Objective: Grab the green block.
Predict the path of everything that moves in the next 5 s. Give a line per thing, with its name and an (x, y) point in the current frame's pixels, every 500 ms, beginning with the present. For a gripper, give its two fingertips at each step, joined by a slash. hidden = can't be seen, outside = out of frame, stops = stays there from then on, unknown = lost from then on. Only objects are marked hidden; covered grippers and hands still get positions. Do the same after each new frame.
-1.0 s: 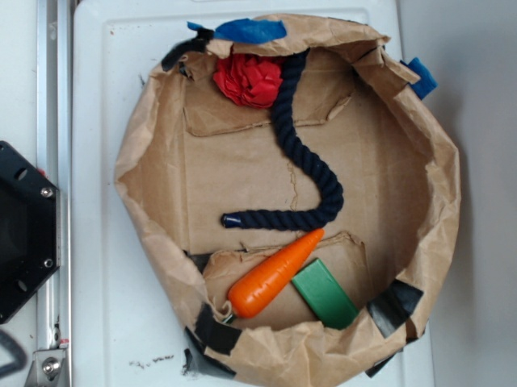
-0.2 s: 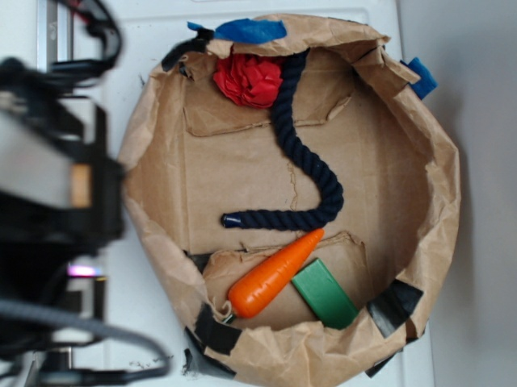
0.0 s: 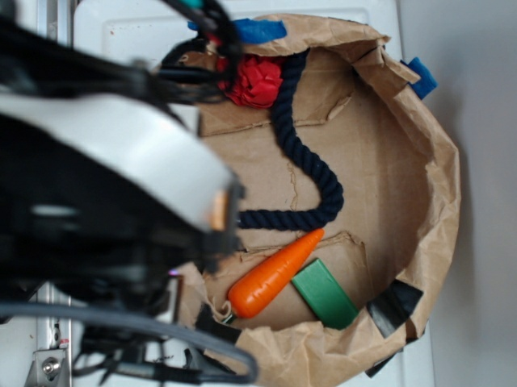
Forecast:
robot's right gripper: (181, 199)/(154, 321) (316, 217)/(263, 319) (333, 203)/(276, 283) (343, 207)/(291, 273) (354, 251)/(304, 317) (360, 265)/(312, 324) (356, 273)/(304, 327) (358, 275)/(303, 326) (351, 291)/(295, 341) (332, 337)/(271, 383) (329, 336)/(273, 385)

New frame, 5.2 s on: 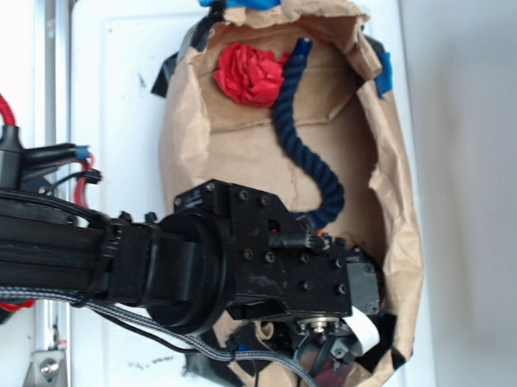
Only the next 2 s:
green block: hidden hidden (297, 310) (297, 265) (297, 220)
orange toy carrot: (271, 277) (275, 284) (250, 256) (276, 275) (301, 294)
robot's right gripper: (325, 337)/outside (322, 346)/(284, 385) (297, 317)/(261, 365) (235, 286)/(220, 362) (262, 240)/(266, 315)

